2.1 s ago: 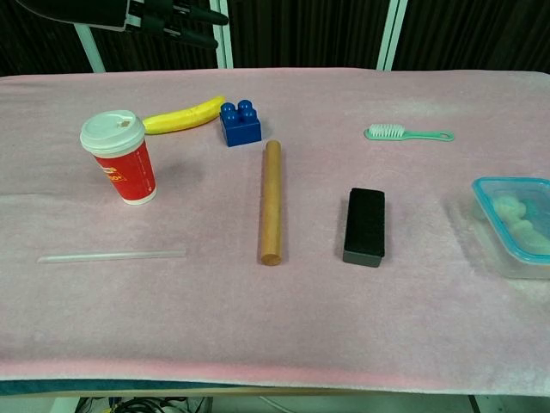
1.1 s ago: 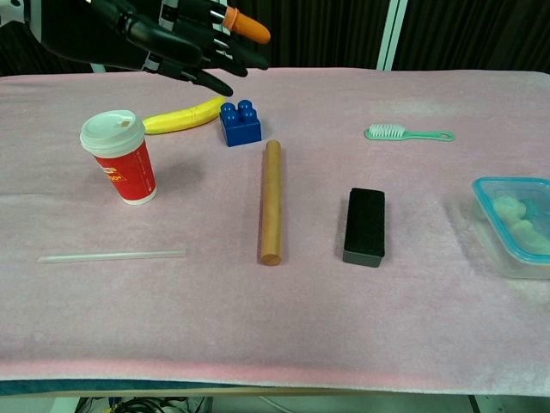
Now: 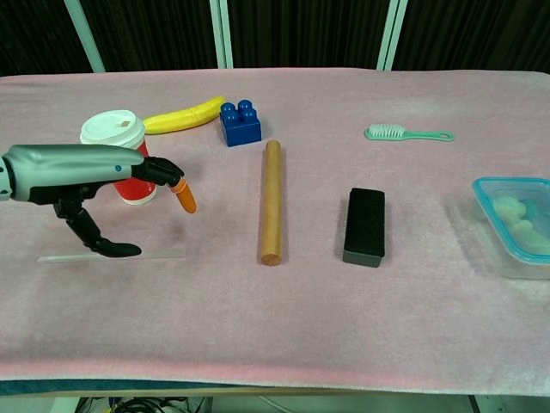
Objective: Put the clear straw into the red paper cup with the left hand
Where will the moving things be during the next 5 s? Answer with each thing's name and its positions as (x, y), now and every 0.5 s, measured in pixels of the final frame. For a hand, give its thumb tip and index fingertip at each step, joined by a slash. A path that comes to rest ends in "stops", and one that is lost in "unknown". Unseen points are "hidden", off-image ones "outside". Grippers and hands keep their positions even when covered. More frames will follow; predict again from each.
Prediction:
clear straw: (112, 256) (112, 256) (110, 256) (107, 256) (105, 246) (110, 232) (127, 222) (173, 201) (232, 174) (234, 81) (201, 23)
left robot hand: (141, 251)/(192, 212) (146, 257)/(170, 231) (150, 256)/(162, 239) (150, 260)/(157, 246) (150, 261)/(156, 250) (149, 258)/(154, 251) (165, 254)/(169, 247) (208, 226)/(211, 217) (261, 182)/(264, 170) (255, 65)/(253, 50) (211, 0)/(212, 0)

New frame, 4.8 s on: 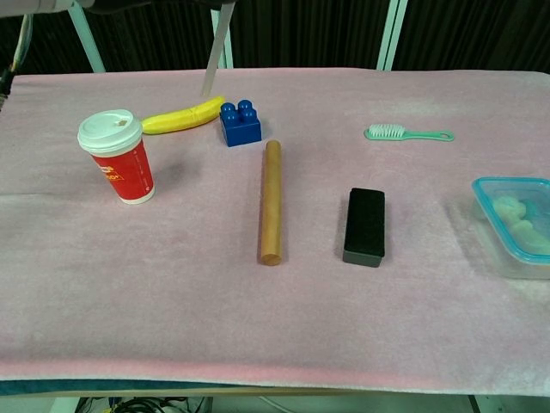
clear straw: (220, 35) (172, 4) (125, 20) (101, 36) (93, 48) (96, 51) (97, 52) (97, 53) (98, 55) (97, 60) (93, 70)
left robot hand: (234, 0)/(234, 0) (178, 0)/(179, 0) (123, 0)/(125, 0) (92, 0)/(96, 0) (80, 0)/(85, 0) (81, 0)/(87, 0) (82, 0)/(87, 0) (82, 0)/(87, 0) (82, 0)/(87, 0) (82, 7)/(87, 1) (82, 27)/(87, 20)

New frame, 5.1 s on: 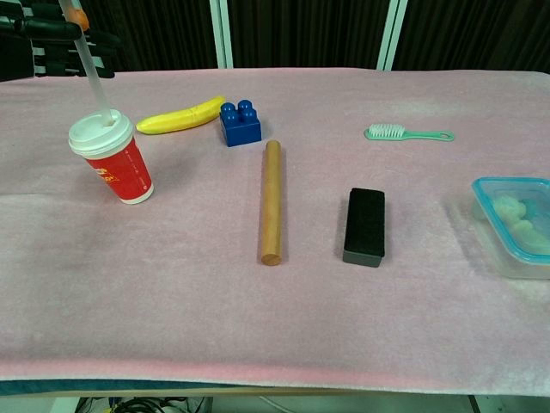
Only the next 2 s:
clear straw: (92, 72) (100, 93) (112, 111) (123, 131) (123, 131)
left robot hand: (82, 32)/(87, 25) (95, 62)/(99, 55) (105, 80)/(119, 74) (102, 84)/(133, 71) (86, 68)/(119, 46)

